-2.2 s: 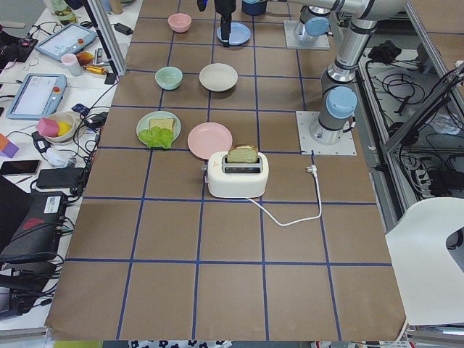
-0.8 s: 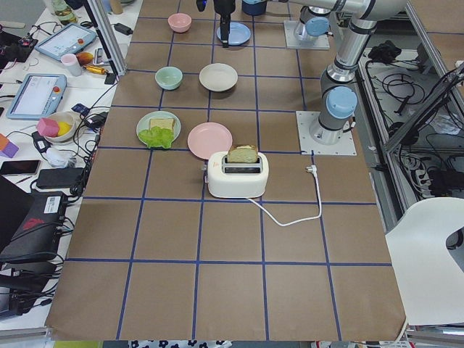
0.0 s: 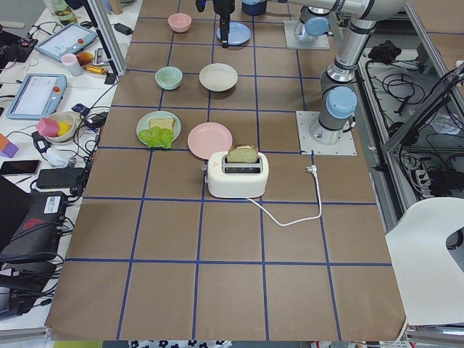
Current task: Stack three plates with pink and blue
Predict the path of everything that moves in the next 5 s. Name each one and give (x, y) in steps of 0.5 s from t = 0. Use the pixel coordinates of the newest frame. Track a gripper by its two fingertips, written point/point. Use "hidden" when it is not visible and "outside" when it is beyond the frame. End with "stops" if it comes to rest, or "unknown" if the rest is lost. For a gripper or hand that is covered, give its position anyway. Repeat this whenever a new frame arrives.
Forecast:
pink plate: (210, 141) (210, 141) (210, 141) (210, 141) (210, 141) (210, 141) (210, 141) (210, 141) (208, 127) (207, 109) (208, 91)
blue plate: (233, 33) (233, 33) (233, 33) (233, 33) (233, 33) (233, 33) (233, 33) (233, 33) (231, 31) (228, 28) (224, 25)
right gripper: (225, 48)/(225, 45) (224, 49)/(224, 46) (218, 61)/(218, 58) (213, 88)/(213, 84) (210, 111)/(210, 107) (211, 118)/(211, 114) (211, 125)/(211, 120) (212, 125)/(212, 122) (210, 111)/(210, 109) (209, 94)/(209, 91) (209, 76)/(209, 73)
left gripper: outside outside outside outside outside outside (234, 23)/(234, 20) (234, 26)/(234, 23) (231, 23)/(231, 20) (228, 19)/(228, 16) (225, 15)/(225, 13)

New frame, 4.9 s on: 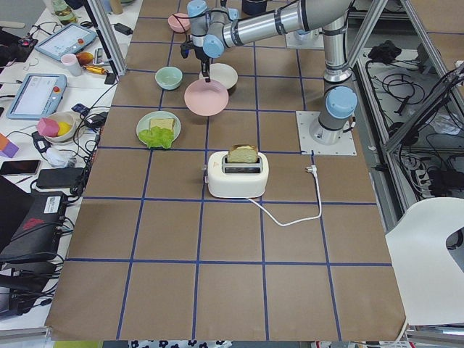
pink plate: (206, 97) (212, 76) (217, 73) stops
blue plate: (225, 25) (220, 23) (219, 23) (218, 22) (217, 22) (216, 27) (214, 40) (213, 53) (213, 61) (216, 65) (218, 68)
right gripper: (207, 82)/(207, 79) (213, 63)/(213, 60) (217, 60)/(217, 57) (216, 59)/(216, 56) (212, 57)/(212, 53) (212, 51)/(212, 48) (216, 50)/(216, 48) (220, 50)/(220, 47) stops
left gripper: (226, 16)/(226, 14) (221, 13)/(221, 11) (220, 12)/(220, 10) (219, 11)/(219, 9) (218, 11)/(218, 9) (218, 15)/(218, 13) (216, 28)/(216, 25) (215, 40)/(215, 38) (215, 48)/(215, 45) (218, 52)/(218, 49) (220, 56)/(220, 53)

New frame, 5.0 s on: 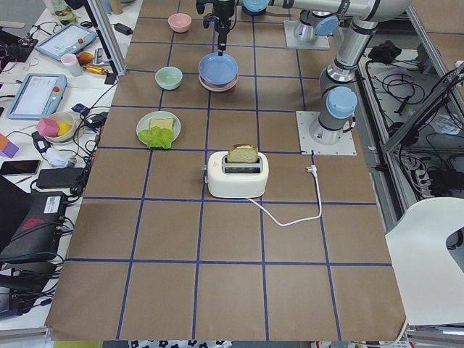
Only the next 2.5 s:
left gripper: (220, 56)/(220, 53) (215, 50)/(215, 47) (209, 45)/(209, 42) outside outside outside

